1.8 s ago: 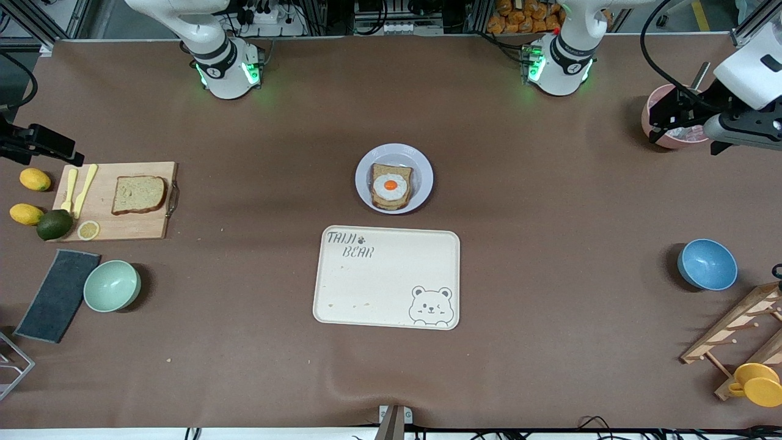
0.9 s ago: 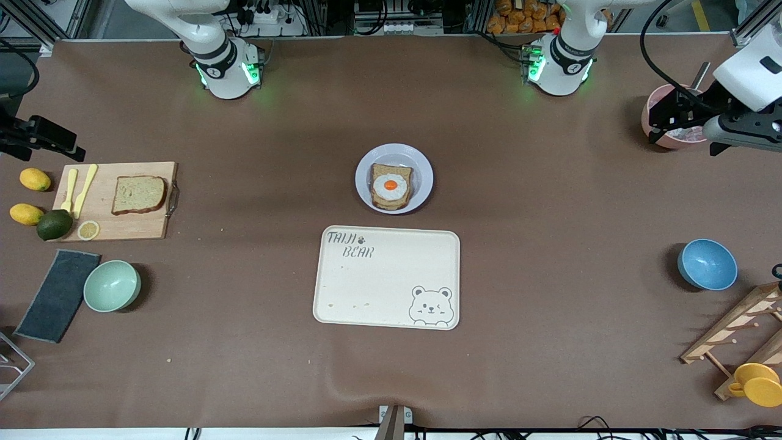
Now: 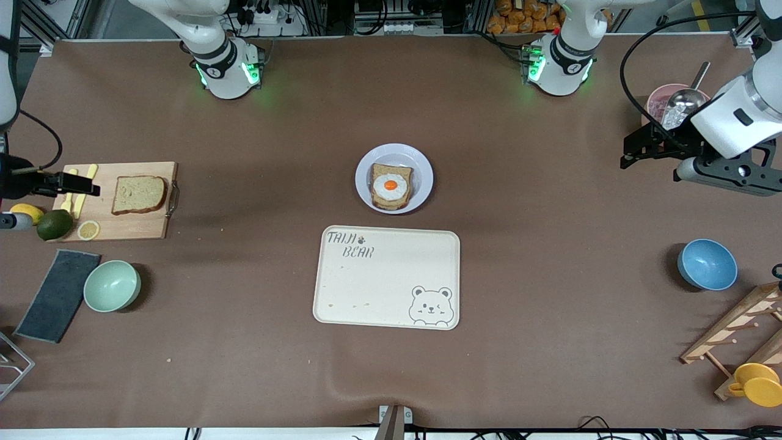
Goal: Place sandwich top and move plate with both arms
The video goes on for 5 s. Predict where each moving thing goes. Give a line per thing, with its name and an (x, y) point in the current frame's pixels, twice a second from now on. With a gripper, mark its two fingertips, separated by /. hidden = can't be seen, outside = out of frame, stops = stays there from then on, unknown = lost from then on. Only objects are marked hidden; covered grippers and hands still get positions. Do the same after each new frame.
plain bread slice: (139, 194) (139, 194) (139, 194) (139, 194) (139, 194) (141, 195) (145, 195) (158, 196) (190, 198) (255, 197) (301, 190)
robot's left gripper: (624, 164)/(672, 175) (611, 174)/(656, 185) (578, 187)/(616, 197) (539, 185)/(573, 196) (518, 177)/(545, 188) (504, 165)/(525, 179) (502, 161)/(522, 176) (500, 159)/(519, 174) (495, 158)/(510, 175) (490, 166)/(502, 183) (489, 170)/(500, 186)
robot's right gripper: (57, 192)/(97, 191) (65, 211)/(97, 207) (80, 222)/(107, 216) (88, 210)/(106, 208) (108, 203)/(122, 202) (113, 196)/(125, 195) (119, 195)/(122, 195) (127, 190)/(128, 190) (165, 195)/(166, 195) (234, 196)/(235, 196) (278, 188)/(279, 188)

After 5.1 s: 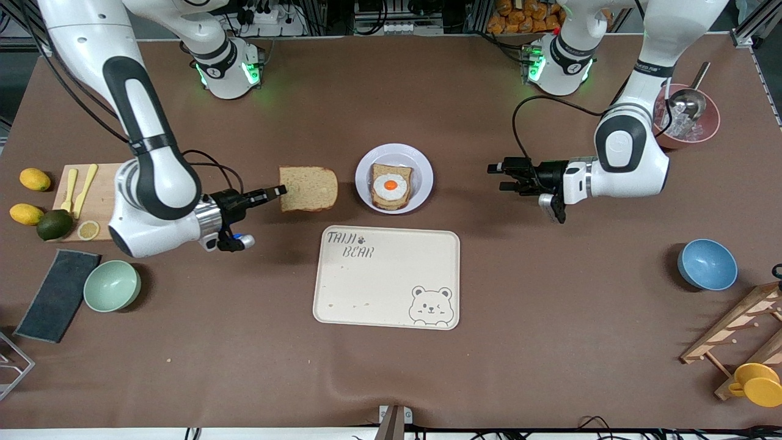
plain bread slice: (308, 188) (358, 190) (386, 184) (391, 181) (392, 181) (392, 180) (391, 179) (391, 179) (391, 179) (393, 171) (394, 171)
robot's left gripper: (488, 170)/(499, 186) (471, 174)/(483, 187) (469, 177)/(479, 192) (459, 175)/(468, 189) (442, 171)/(450, 185) (435, 171)/(442, 186) (427, 174)/(434, 189) (419, 173)/(427, 188) (417, 184)/(420, 190) stops
robot's right gripper: (284, 188)/(285, 188) (339, 189)/(340, 189) (369, 183)/(370, 182) (368, 179)/(371, 178) (359, 184)/(380, 182) (297, 212)/(325, 210) (227, 229)/(261, 227) (145, 242)/(177, 238) (80, 230)/(117, 223) (34, 175)/(82, 169) (39, 146)/(86, 145)

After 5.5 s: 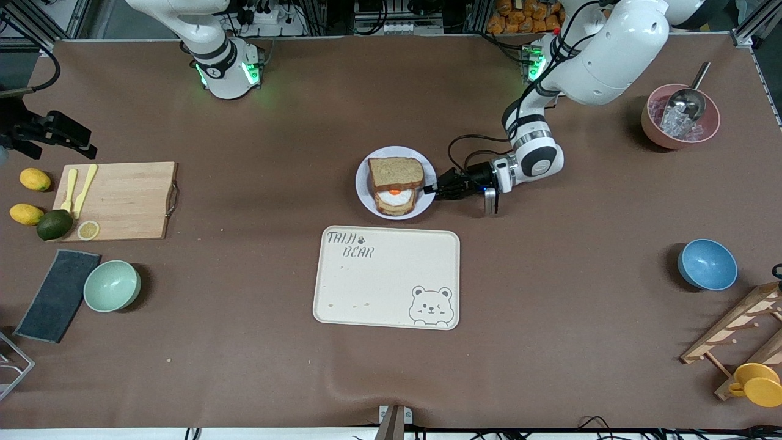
plain bread slice: (396, 174) (400, 187) (406, 221) (408, 258) (401, 271) stops
round white plate: (396, 183) (400, 196) (408, 229) (413, 264) (407, 276) stops
bread slice with fried egg: (395, 193) (400, 208) (410, 243) (417, 280) (411, 291) (406, 289) stops
robot's left gripper: (424, 191)/(424, 192) (430, 202)/(430, 203) (446, 237)/(446, 237) (447, 266)/(447, 266) (439, 276)/(439, 276) (433, 271)/(433, 271) (433, 274)/(434, 274) (442, 281)/(450, 281) (452, 284)/(464, 280) (475, 290)/(494, 288) (526, 303)/(550, 305)

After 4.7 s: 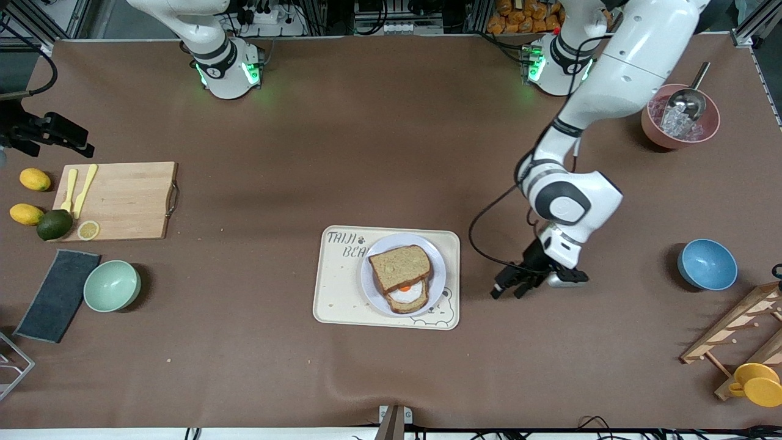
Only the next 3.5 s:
robot's left gripper: (498, 298)/(519, 297) (537, 304)/(563, 308) (582, 291)/(608, 302) (615, 265)/(650, 274) (669, 224)/(714, 226) (680, 176)/(728, 171) (668, 155)/(722, 158) (657, 148)/(710, 147)

